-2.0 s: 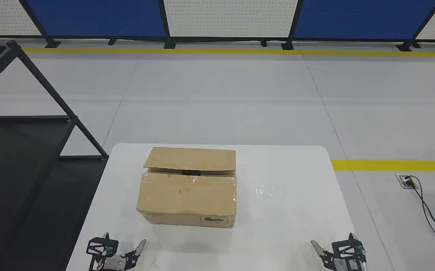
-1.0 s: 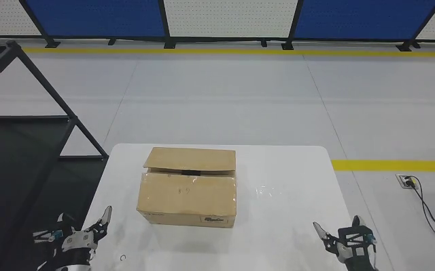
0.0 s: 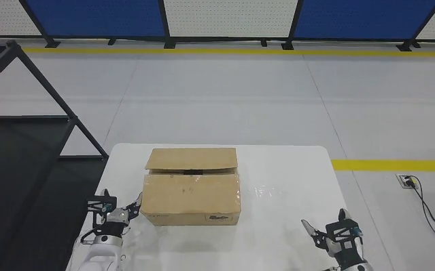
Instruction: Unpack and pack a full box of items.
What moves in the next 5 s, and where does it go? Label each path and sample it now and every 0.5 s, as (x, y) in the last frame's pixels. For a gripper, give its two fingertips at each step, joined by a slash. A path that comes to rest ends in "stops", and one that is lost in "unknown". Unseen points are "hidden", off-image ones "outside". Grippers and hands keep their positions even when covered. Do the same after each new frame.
cardboard box: (191, 187) (191, 187) (191, 187) (191, 187) (190, 187) (189, 188) (188, 188) (189, 188) (190, 189) (194, 194) (195, 199)
robot's left gripper: (103, 191)/(146, 193) (84, 201)/(128, 195) (82, 209)/(126, 202) (82, 208)/(127, 202) (80, 211)/(124, 202) (83, 211)/(127, 201) (81, 211)/(125, 201) (79, 212)/(123, 201) (82, 212)/(125, 202) (86, 211)/(129, 201) (89, 209)/(132, 201)
robot's right gripper: (301, 222)/(346, 211) (283, 216)/(323, 203) (254, 203)/(286, 191) (247, 182)/(271, 176) (236, 186)/(246, 179) (233, 197)/(239, 183) (226, 188)/(240, 178) (222, 193)/(230, 183) (223, 194)/(227, 189) (231, 202)/(231, 202) (231, 218)/(235, 207)

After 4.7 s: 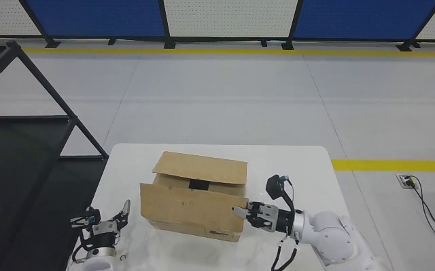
cardboard box: (196, 196) (195, 200) (194, 204) (194, 207) (194, 207) (195, 207) (196, 207) (196, 207) (197, 207) stops
robot's left gripper: (88, 210)/(132, 201) (86, 208)/(129, 199) (81, 196)/(126, 188) (108, 197)/(143, 208) (115, 204)/(150, 222) (117, 205)/(151, 221) (98, 201)/(128, 208) (110, 201)/(147, 203) (116, 204)/(152, 209) (119, 207)/(155, 214) (119, 206)/(155, 213)
robot's right gripper: (232, 207)/(233, 207) (231, 230)/(236, 204) (244, 263)/(238, 219) outside/(235, 228) (237, 258)/(241, 222) (237, 222)/(250, 200) (239, 211)/(254, 195) (238, 203)/(254, 190) (234, 188)/(253, 182) (229, 175)/(248, 171) (225, 171)/(246, 166)

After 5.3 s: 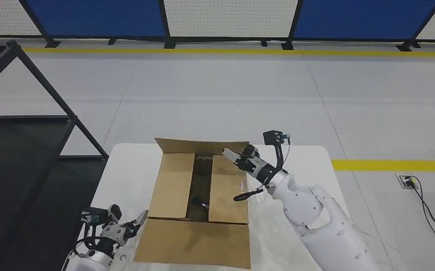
robot's left gripper: (114, 207)/(150, 213) (104, 205)/(139, 206) (86, 209)/(122, 205) (87, 211)/(122, 205) (89, 212)/(124, 206) (89, 213)/(124, 207) (93, 211)/(128, 207) (94, 211)/(129, 207) (92, 210)/(127, 206) (100, 208)/(137, 217) (115, 201)/(155, 212)
robot's right gripper: (223, 151)/(247, 151) (225, 157)/(248, 156) (228, 116)/(245, 134) (230, 116)/(247, 136) (228, 119)/(243, 144) (227, 114)/(240, 140) (188, 141)/(206, 157) (180, 155)/(201, 169) (170, 171)/(193, 185) (159, 163)/(174, 179) (138, 171)/(152, 185)

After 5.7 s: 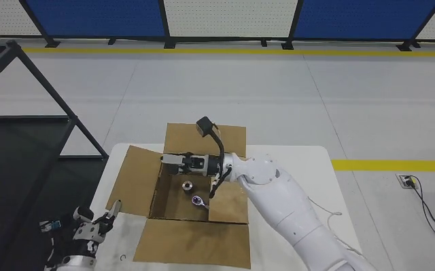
robot's left gripper: (83, 209)/(121, 201) (100, 214)/(140, 217) (72, 209)/(116, 209) (45, 180)/(91, 189) (136, 173)/(174, 186) (110, 188)/(144, 187) (115, 197)/(145, 195) (60, 160)/(92, 155) (150, 167)/(168, 172) (161, 174)/(177, 176) (200, 193)/(212, 184)
robot's right gripper: (163, 158)/(170, 164) (194, 159)/(195, 163) (206, 167)/(205, 168) (235, 169)/(228, 168) (252, 176)/(243, 175) (241, 171)/(234, 171) (237, 175)/(232, 174) (239, 177)/(234, 176) (249, 197)/(250, 190) (252, 202)/(256, 196) (278, 226)/(264, 206)

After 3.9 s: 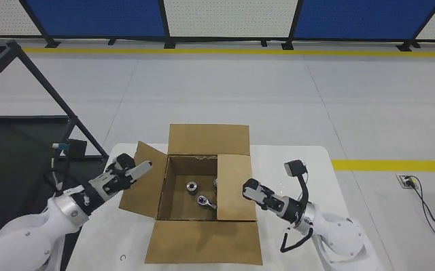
robot's left gripper: (131, 159)/(151, 165) (160, 172)/(177, 176) (194, 191)/(204, 183) (215, 198)/(231, 187) (230, 178)/(245, 170) (251, 171)/(271, 165) (258, 172)/(279, 165) (243, 160)/(258, 151) (170, 161)/(180, 155) (144, 174)/(150, 165) (140, 185)/(144, 173)
robot's right gripper: (245, 191)/(245, 186) (252, 202)/(257, 196) (271, 221)/(260, 203) (287, 235)/(270, 213) (270, 241)/(263, 215) (259, 267)/(255, 220) (229, 232)/(248, 203) (252, 206)/(276, 194) (258, 199)/(279, 193) (254, 197)/(275, 193) (257, 197)/(279, 197)

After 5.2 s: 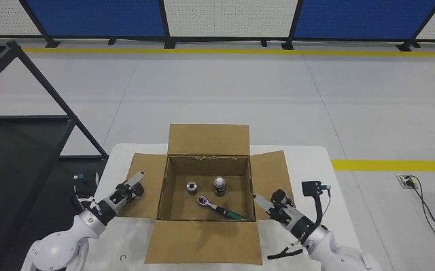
small spray can: (220, 186) (220, 186) (219, 186) (218, 186) (217, 185) (211, 181) (226, 160) (295, 151) (332, 176) (327, 189) hidden
robot's left gripper: (138, 185)/(141, 173) (122, 182)/(112, 171) (110, 188)/(89, 182) (109, 188)/(87, 183) (107, 190)/(85, 185) (112, 188)/(92, 182) (126, 185)/(108, 178) (141, 182)/(128, 174) (132, 172)/(117, 164) stops
robot's right gripper: (254, 197)/(276, 195) (196, 208)/(228, 188) (195, 187)/(230, 173) (205, 189)/(240, 177) (205, 188)/(235, 179) (208, 181)/(217, 178) (202, 166)/(214, 161) (302, 139)/(315, 139) (337, 176)/(347, 181) (326, 184)/(335, 189) (320, 184)/(339, 193)

